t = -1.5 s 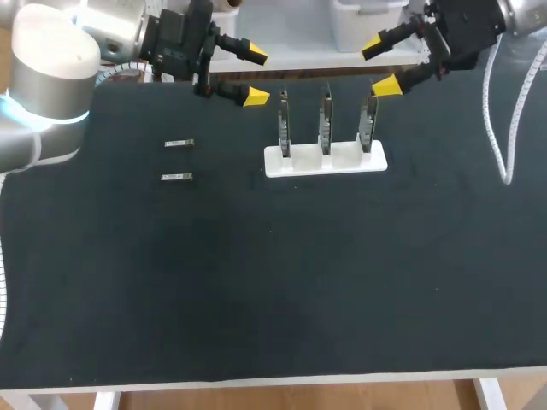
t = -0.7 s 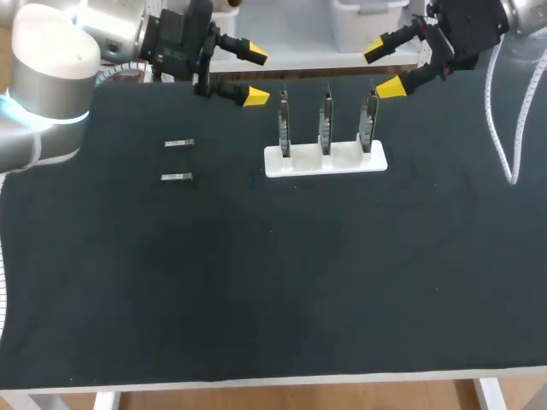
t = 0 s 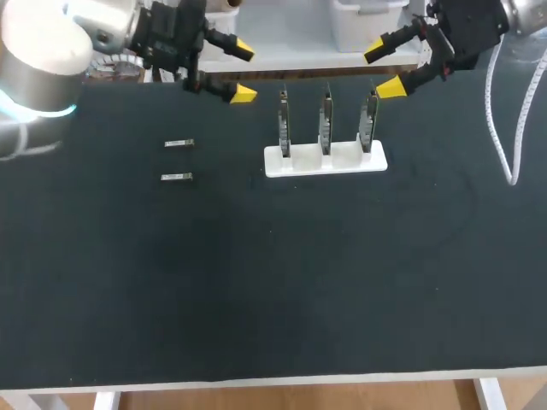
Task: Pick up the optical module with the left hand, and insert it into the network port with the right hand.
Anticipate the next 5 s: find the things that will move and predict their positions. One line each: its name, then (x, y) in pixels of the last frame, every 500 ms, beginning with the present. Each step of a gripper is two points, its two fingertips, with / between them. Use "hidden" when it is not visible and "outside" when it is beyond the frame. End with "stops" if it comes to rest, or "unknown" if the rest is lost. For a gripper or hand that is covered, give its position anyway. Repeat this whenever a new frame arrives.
robot's left gripper: (253, 58)/(254, 95) (200, 81)/(199, 114) (187, 120)/(187, 150) (180, 106)/(180, 138) (162, 137)/(163, 164) (163, 140)/(166, 167) (159, 138)/(162, 166) (153, 148)/(158, 175) (161, 154)/(163, 181) (172, 156)/(172, 182) (170, 161)/(172, 187)

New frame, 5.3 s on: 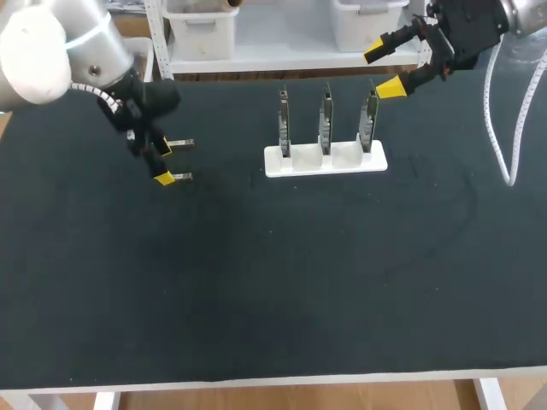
small silver optical module: (176, 177) (176, 177) (176, 177) (176, 177) (176, 177) (176, 177) (176, 177) (176, 177) (177, 175) (188, 149) (199, 131)
robot's left gripper: (166, 154)/(169, 181) (166, 158)/(168, 187) (162, 160)/(163, 190) (166, 164)/(166, 193) (164, 163)/(165, 191) (164, 161)/(164, 190) (165, 164)/(164, 192) (166, 164)/(164, 189) (165, 175)/(165, 179) (172, 161)/(172, 165) (192, 133)/(191, 137)

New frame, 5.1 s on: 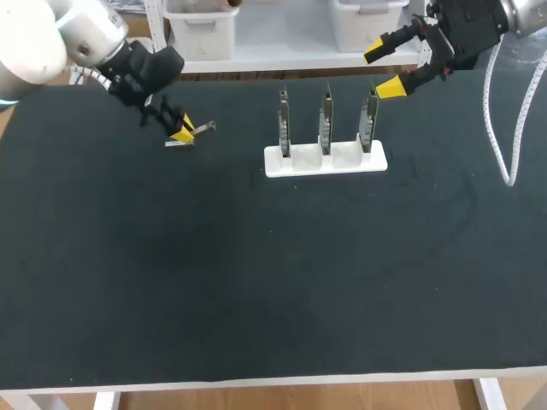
small silver optical module: (201, 130) (200, 130) (200, 125) (223, 79) (210, 71) (204, 74) (203, 74) (202, 72) (209, 62) (261, 65) (295, 68)
robot's left gripper: (191, 134)/(190, 138) (190, 134)/(189, 138) (190, 128)/(189, 132) (217, 74)/(216, 78) (201, 73)/(201, 77) (194, 80)/(193, 84) (193, 81)/(193, 85) (193, 81)/(193, 86) (185, 54)/(185, 59) (248, 73)/(249, 78) (281, 89)/(284, 94)

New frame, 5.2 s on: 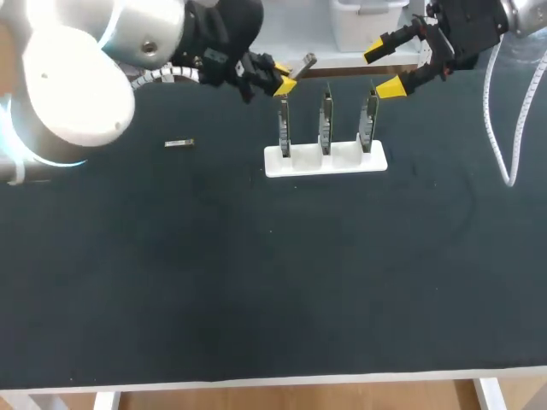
small silver optical module: (303, 69) (328, 59) (340, 73) (346, 72) (351, 70) (356, 68) (358, 64) (354, 72) (358, 69) (358, 68) (353, 71)
robot's left gripper: (287, 80)/(289, 85) (315, 70)/(317, 75) (329, 85)/(330, 90) (330, 83)/(331, 89) (336, 76)/(337, 82) (351, 82)/(352, 87) (349, 77)/(350, 82) (347, 81)/(348, 87) (358, 72)/(359, 78) (347, 83)/(348, 89) (346, 84)/(347, 89)

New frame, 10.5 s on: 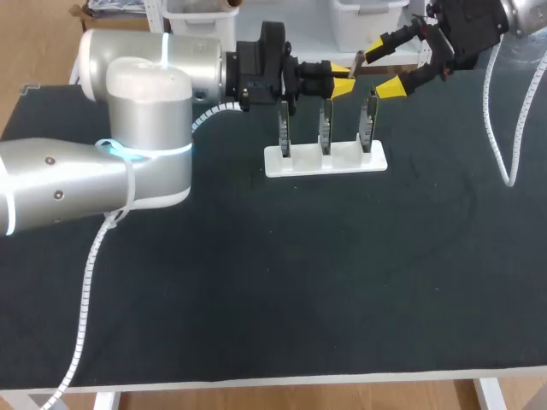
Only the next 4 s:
robot's right gripper: (378, 91)/(365, 60) (378, 91)/(365, 60) (362, 77)/(348, 41) (362, 79)/(348, 44) (356, 82)/(342, 46) (356, 80)/(342, 45) (355, 78)/(342, 46) (350, 65)/(347, 59) (350, 64)/(348, 59)

